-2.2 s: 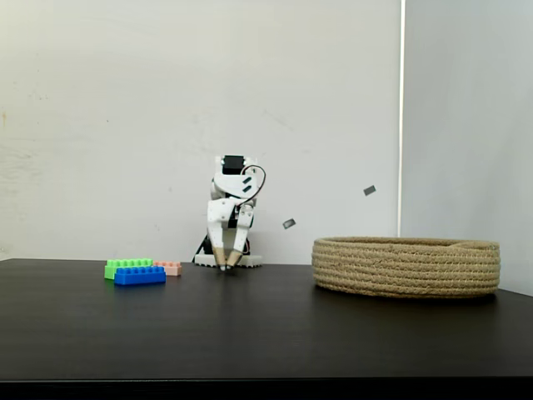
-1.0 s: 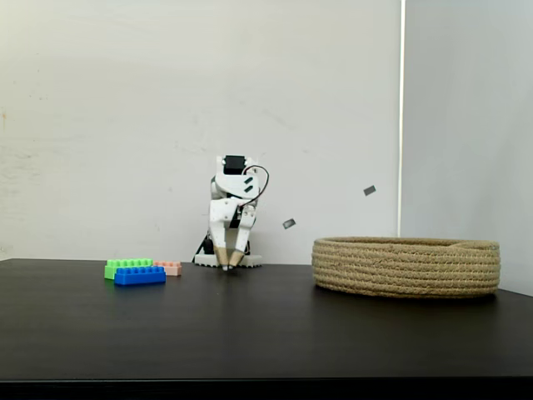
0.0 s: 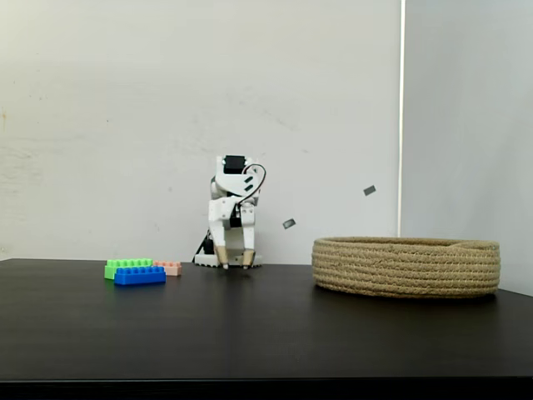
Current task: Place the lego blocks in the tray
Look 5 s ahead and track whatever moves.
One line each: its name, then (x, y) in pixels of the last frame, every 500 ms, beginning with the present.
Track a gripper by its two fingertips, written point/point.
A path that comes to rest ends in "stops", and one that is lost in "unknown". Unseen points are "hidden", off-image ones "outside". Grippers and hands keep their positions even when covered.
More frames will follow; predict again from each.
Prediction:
blue lego block: (140, 275) (140, 275) (140, 275) (140, 275) (140, 275) (139, 275) (138, 275) (156, 266) (251, 223) (346, 180) hidden
gripper: (227, 271)/(243, 270) (222, 237)/(247, 231) (179, 241)/(198, 236) (160, 265)/(178, 262) (146, 272)/(165, 269) (138, 283)/(157, 280) (143, 294)/(159, 292) (151, 282)/(159, 281) (237, 197)/(250, 194) (340, 177)/(353, 175) (374, 204)/(406, 198)

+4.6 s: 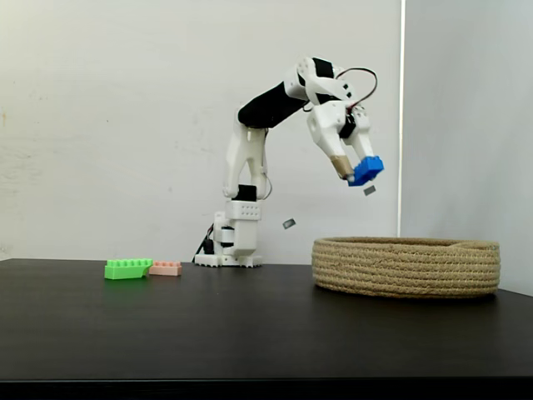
green lego block: (128, 268) (128, 268) (128, 268) (128, 268) (128, 268) (128, 268) (128, 268) (133, 265) (185, 203) (292, 166) hidden
gripper: (356, 184)/(369, 182) (374, 204)/(412, 196) (283, 200)/(320, 190) (123, 209)/(146, 201) (108, 246)/(135, 242) (108, 265)/(136, 263) (111, 280)/(137, 279) (120, 290)/(129, 289) (169, 213)/(180, 211) (293, 162)/(306, 159) (367, 189)/(383, 185)

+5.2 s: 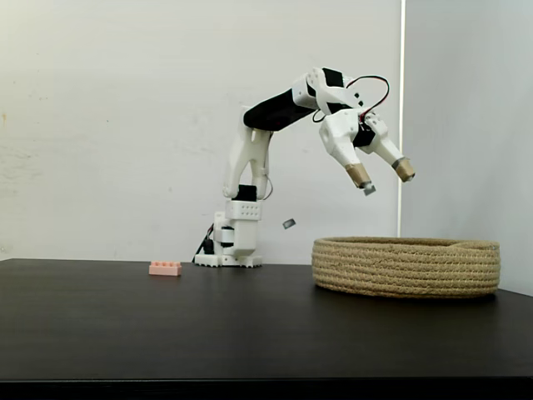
pink lego block: (165, 268) (165, 268) (165, 268) (165, 268) (165, 268) (163, 269) (155, 270) (131, 278) (117, 284) stops
gripper: (369, 189)/(415, 178) (274, 200)/(316, 190) (185, 219)/(217, 218) (161, 235)/(191, 242) (155, 241)/(181, 252) (152, 260)/(177, 273) (155, 275)/(172, 286) (162, 278)/(163, 278) (174, 253)/(190, 257) (162, 202)/(217, 206) (145, 215)/(200, 220)

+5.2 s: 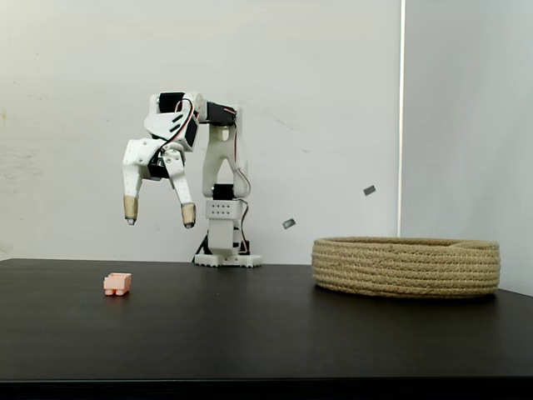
pink lego block: (117, 284) (117, 284) (117, 284) (117, 284) (129, 285) (141, 256) (238, 220) (356, 183) hidden hidden hidden
gripper: (137, 226)/(194, 232) (118, 262)/(183, 270) (103, 285)/(170, 294) (96, 300)/(158, 308) (120, 304)/(154, 307) (134, 288)/(150, 289) (252, 167)/(266, 168) (350, 173)/(360, 174) (337, 177)/(378, 180) (217, 207)/(217, 207) (216, 267)/(217, 267)

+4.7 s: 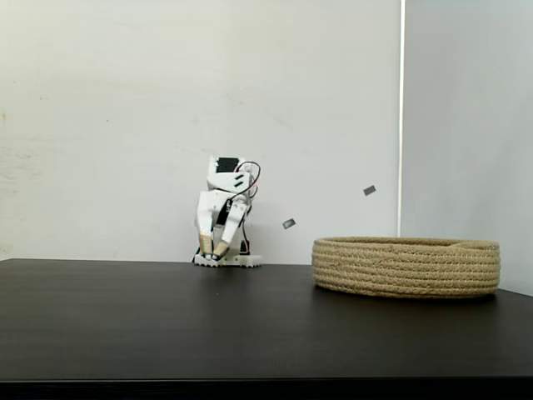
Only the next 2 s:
gripper: (211, 245)/(211, 245) (218, 270)/(219, 270) stops

